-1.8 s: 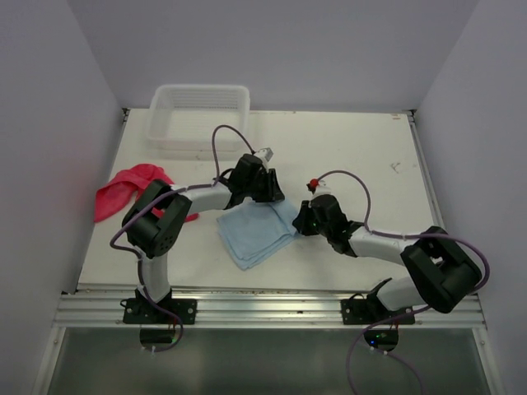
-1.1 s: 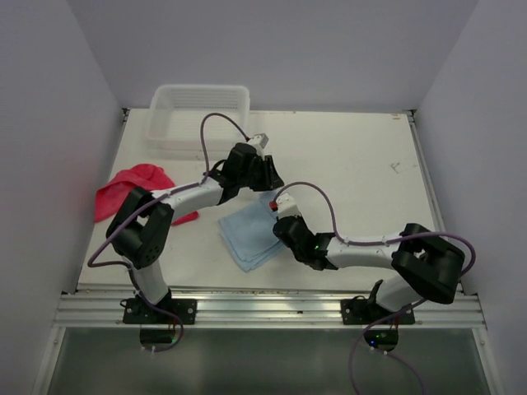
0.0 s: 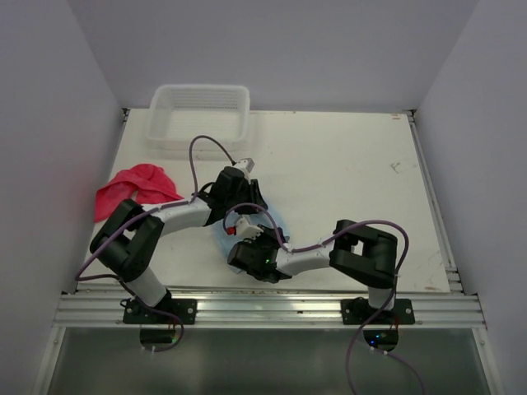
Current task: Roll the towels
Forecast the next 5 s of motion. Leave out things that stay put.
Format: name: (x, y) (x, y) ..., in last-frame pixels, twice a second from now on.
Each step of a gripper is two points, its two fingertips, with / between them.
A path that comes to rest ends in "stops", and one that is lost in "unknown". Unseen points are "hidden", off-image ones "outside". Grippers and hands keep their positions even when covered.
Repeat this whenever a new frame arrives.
robot's left gripper: (259, 207)/(267, 207) (257, 209)/(265, 208) (257, 208)/(264, 208) (257, 208)/(264, 208) (256, 208)/(264, 208) (261, 185)/(269, 185) (264, 187)/(271, 186) (259, 203)/(266, 203) stops
robot's right gripper: (277, 230)/(278, 228) (269, 232)/(279, 225) (281, 224)/(294, 220) (275, 224)/(288, 223) (278, 228)/(280, 227) (282, 226)/(283, 226) (280, 226)/(280, 226) (274, 229)/(274, 229) (267, 233)/(275, 226) (274, 220)/(287, 214) (274, 222)/(286, 220)

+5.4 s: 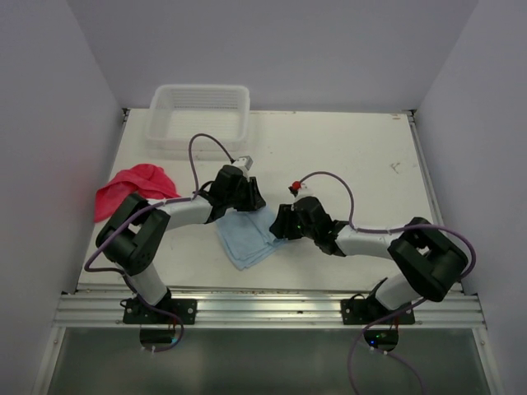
light blue towel: (252, 235) (252, 235) (264, 228) (267, 229) (268, 231) (268, 231) (268, 231) (268, 231) (268, 231) (267, 233) (264, 238)
robot's left gripper: (257, 203)/(264, 203) (259, 195)/(267, 195) (260, 189)/(268, 189) (265, 192)/(272, 193) (266, 206)/(273, 207) (267, 207)/(274, 208) (267, 208)/(274, 208) (265, 209)/(272, 210) (265, 205)/(272, 205) (265, 198)/(273, 199) (259, 214)/(266, 214)
robot's right gripper: (270, 229)/(280, 228) (278, 229)/(279, 229) (287, 223)/(288, 222) (275, 233)/(276, 231) (275, 234)/(276, 232) (269, 233)/(280, 225) (281, 226)/(298, 222) (274, 235)/(286, 232) (282, 234)/(285, 232) (278, 236)/(281, 234) (271, 239)/(276, 234)

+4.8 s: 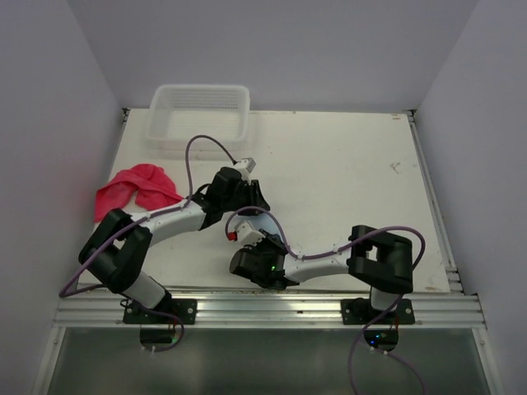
light blue towel: (264, 236) (264, 243) (264, 244) (264, 245) (261, 244) (258, 242) (259, 249) (259, 251) stops
robot's left gripper: (262, 208)/(269, 208) (257, 217)/(265, 218) (256, 220)/(263, 220) (255, 221)/(262, 222) (256, 217)/(263, 218) (258, 210)/(265, 210) (251, 226)/(259, 225) (249, 230)/(256, 230) (247, 232)/(254, 231) stops
robot's right gripper: (272, 238)/(276, 235) (268, 242)/(277, 234) (267, 231)/(286, 223) (265, 247)/(279, 243) (269, 246)/(276, 243) (266, 246)/(273, 241) (264, 250)/(270, 244) (250, 257)/(266, 241) (265, 233)/(269, 231) (262, 251)/(265, 250) (253, 250)/(268, 241)

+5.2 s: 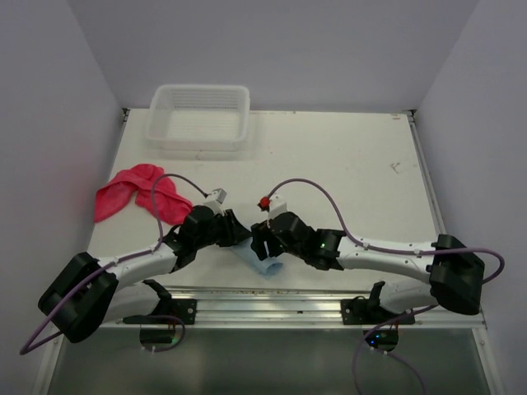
light blue towel: (256, 253) (254, 255) (251, 258) (251, 258) (250, 258) (249, 257) (252, 252) (254, 250) (236, 181) (227, 129) (227, 111)
robot's left gripper: (244, 234)/(251, 233) (243, 235)/(250, 235) (243, 236)/(249, 235) (242, 236)/(249, 235) (242, 236)/(248, 235) (240, 236)/(247, 236) (238, 213)/(245, 212) (224, 211)/(234, 210) (193, 181)/(208, 179) (187, 183)/(203, 183) (187, 185)/(204, 184)
robot's right gripper: (252, 245)/(268, 235) (254, 248)/(270, 243) (249, 252)/(265, 248) (250, 247)/(267, 247) (246, 252)/(262, 253) (246, 259)/(252, 259) (254, 257)/(261, 253) (259, 253)/(266, 248) (243, 201)/(250, 197) (217, 122)/(224, 121) (224, 119)/(231, 119)

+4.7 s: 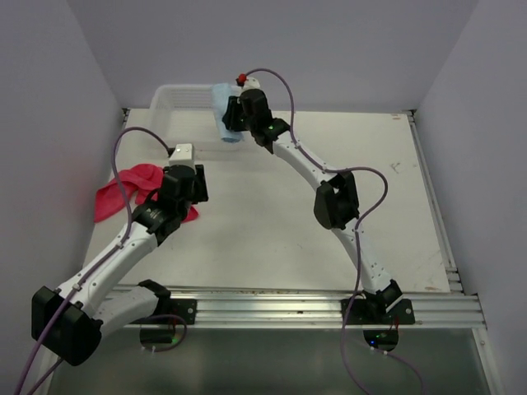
light blue towel: (227, 113) (226, 110) (234, 119) (245, 133) (249, 133) (247, 131) (248, 138) (248, 145) stops
white plastic basket: (198, 118) (198, 118) (204, 123) (216, 133) (224, 138) stops
robot's right gripper: (224, 119)/(231, 119) (224, 118)/(231, 117) (230, 127)/(237, 127) (247, 144)/(254, 142) (247, 135)/(254, 135) (245, 149)/(252, 148) (243, 150)/(252, 149) (239, 151)/(254, 148) (236, 147)/(254, 145) (235, 118)/(255, 116) (272, 143)/(273, 143)

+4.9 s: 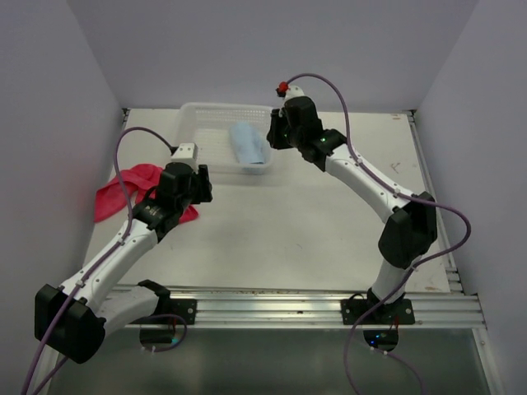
light blue towel: (248, 145) (248, 145) (240, 133) (239, 127) stops
red towel: (142, 192) (142, 192) (142, 192) (142, 192) (142, 193) (142, 193) (154, 198) (218, 204) (268, 205) (276, 204) (277, 203)
white plastic basket: (226, 138) (226, 138) (220, 129) (218, 125) stops
robot's left gripper: (193, 185)/(210, 185) (192, 185)/(209, 185) (191, 186)/(209, 185) (189, 185)/(206, 185) (158, 176)/(179, 172) (151, 178)/(173, 172) (153, 178)/(174, 172) (158, 179)/(179, 174) (181, 189)/(201, 186) (191, 198)/(209, 195) (191, 228)/(207, 219)
robot's right gripper: (269, 137)/(272, 136) (272, 174)/(272, 174) (257, 165)/(257, 165) (247, 165)/(249, 165) (200, 201)/(210, 197) (184, 213)/(195, 207) (209, 214)/(209, 214) (299, 173)/(299, 173) (345, 177)/(345, 177) (356, 172)/(356, 172) (356, 170)/(356, 170)

